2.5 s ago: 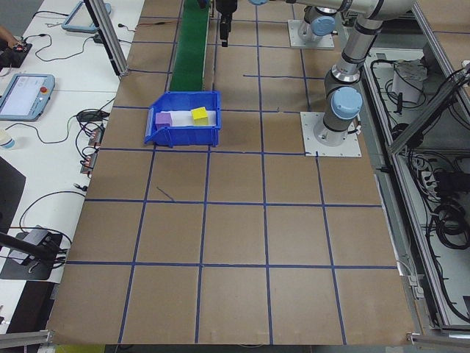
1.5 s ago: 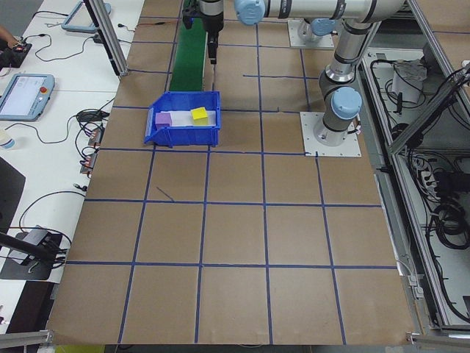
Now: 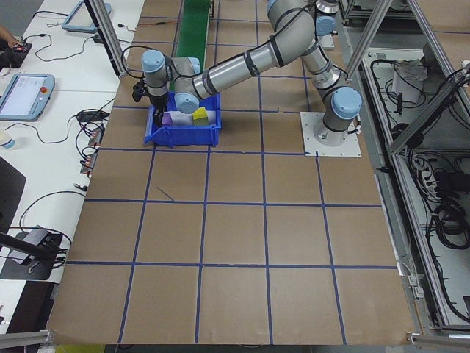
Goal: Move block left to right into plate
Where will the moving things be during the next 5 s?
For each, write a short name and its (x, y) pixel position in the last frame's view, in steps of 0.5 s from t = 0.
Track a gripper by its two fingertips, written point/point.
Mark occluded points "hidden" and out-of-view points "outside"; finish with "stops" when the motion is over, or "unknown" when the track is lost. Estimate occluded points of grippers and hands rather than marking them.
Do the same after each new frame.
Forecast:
purple block: (163, 120) (164, 110) (164, 101) (172, 83) (181, 68) (186, 76) (186, 71) (186, 67) hidden hidden hidden
right gripper: (158, 127)/(162, 115) (159, 118)/(163, 106) (160, 108)/(164, 97) (168, 90)/(172, 80) (178, 74)/(181, 64) (181, 81)/(186, 71) (183, 83)/(188, 72) (185, 86)/(189, 73) (190, 100)/(193, 88) (195, 117)/(196, 105) (196, 121)/(197, 109)

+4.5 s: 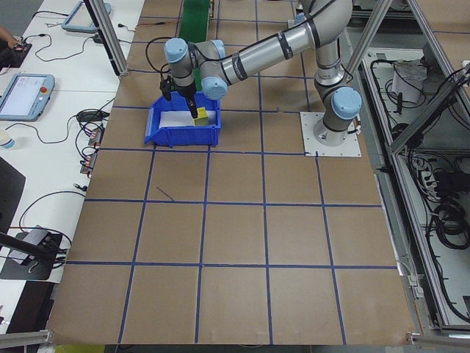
purple block: hidden hidden (189, 48) hidden hidden hidden hidden hidden hidden hidden (193, 18)
yellow block: (200, 116) (200, 116) (200, 116) (195, 104) (189, 88) (183, 73) (184, 70) (186, 71) (188, 73) (188, 68) (189, 64)
right gripper: (195, 118)/(197, 107) (196, 121)/(197, 110) (197, 124)/(198, 113) (192, 112)/(194, 101) (185, 96)/(188, 85) (178, 80)/(183, 69) (179, 71)/(184, 60) (182, 65)/(187, 53) (185, 59)/(190, 46) (202, 54)/(205, 42) (217, 50)/(219, 39)

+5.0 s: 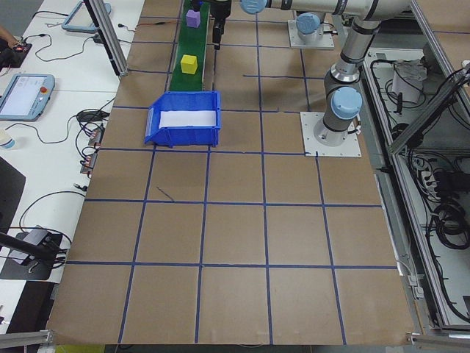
purple block: (193, 18) (194, 15) (194, 12) (195, 8) hidden hidden hidden hidden hidden hidden hidden
yellow block: (189, 64) (189, 60) (190, 55) (190, 51) (191, 47) (192, 43) (192, 39) (193, 36) (193, 32) (194, 28) (194, 25)
right gripper: (217, 50)/(219, 39) (217, 50)/(219, 40) (218, 50)/(220, 40) (219, 49)/(220, 41) (219, 50)/(220, 43) (220, 50)/(220, 45) (220, 49)/(220, 46) (220, 51)/(221, 47) (221, 52)/(221, 48) (222, 54)/(221, 49) (223, 57)/(222, 52)

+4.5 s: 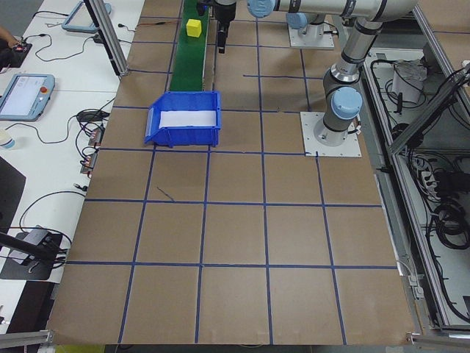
yellow block: (194, 28) (194, 25) (195, 21) (195, 18) (196, 15) (196, 12) hidden hidden hidden hidden hidden

